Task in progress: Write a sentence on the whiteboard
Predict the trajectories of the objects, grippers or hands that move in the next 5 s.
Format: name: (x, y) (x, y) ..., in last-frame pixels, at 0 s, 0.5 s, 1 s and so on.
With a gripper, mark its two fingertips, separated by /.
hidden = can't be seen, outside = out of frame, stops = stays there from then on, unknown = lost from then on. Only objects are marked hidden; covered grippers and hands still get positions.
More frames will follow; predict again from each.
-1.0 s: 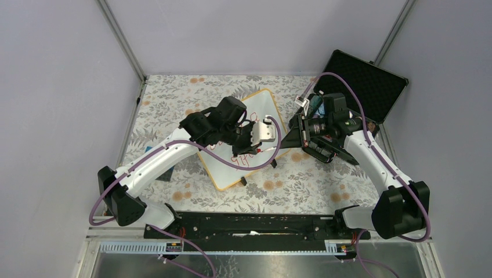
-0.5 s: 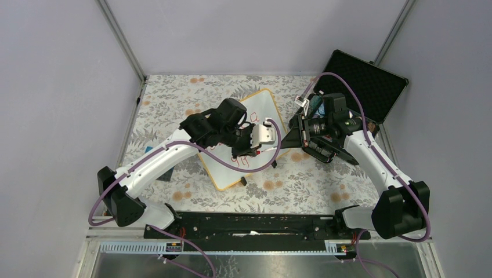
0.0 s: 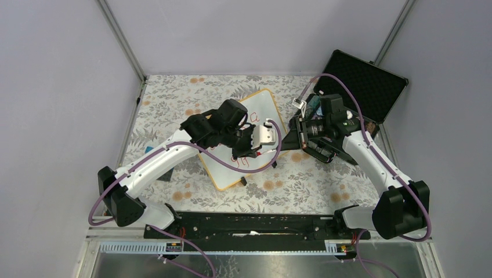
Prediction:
white marker with red cap: (274, 150) (272, 149) (271, 148) (266, 144) (269, 139) (268, 140) (264, 143) (259, 146) stops
robot's left gripper: (257, 154)/(257, 156) (258, 154)/(258, 156) (262, 151)/(262, 152) (263, 143)/(265, 148) (252, 124)/(256, 139) (248, 135)/(252, 148) (255, 149)/(256, 151) (253, 154)/(253, 155) (251, 156)/(251, 158) (250, 159)/(251, 161) (255, 154)/(256, 156)
robot's right gripper: (276, 148)/(276, 148) (275, 148)/(275, 148) (272, 147)/(272, 147) (267, 144)/(267, 144) (265, 137)/(265, 137) (264, 140)/(264, 140) (263, 142)/(263, 142) (259, 146)/(259, 146) (256, 148)/(256, 148) (255, 151)/(255, 151) (260, 145)/(261, 145)

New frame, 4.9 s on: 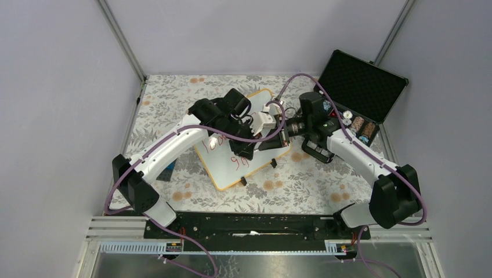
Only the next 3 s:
white marker with red cap: (258, 149) hidden (283, 184) (280, 191) (280, 194) stops
robot's left gripper: (252, 156)/(253, 158) (261, 152)/(261, 153) (266, 184)/(267, 186) (269, 192)/(270, 195) (269, 191)/(272, 201) (269, 153)/(278, 172) (195, 96)/(218, 108)
robot's right gripper: (258, 148)/(258, 148) (286, 113)/(289, 109) (301, 108)/(309, 108) (306, 107)/(313, 106) (306, 108)/(313, 107) (307, 109)/(316, 107) (308, 110)/(323, 103)

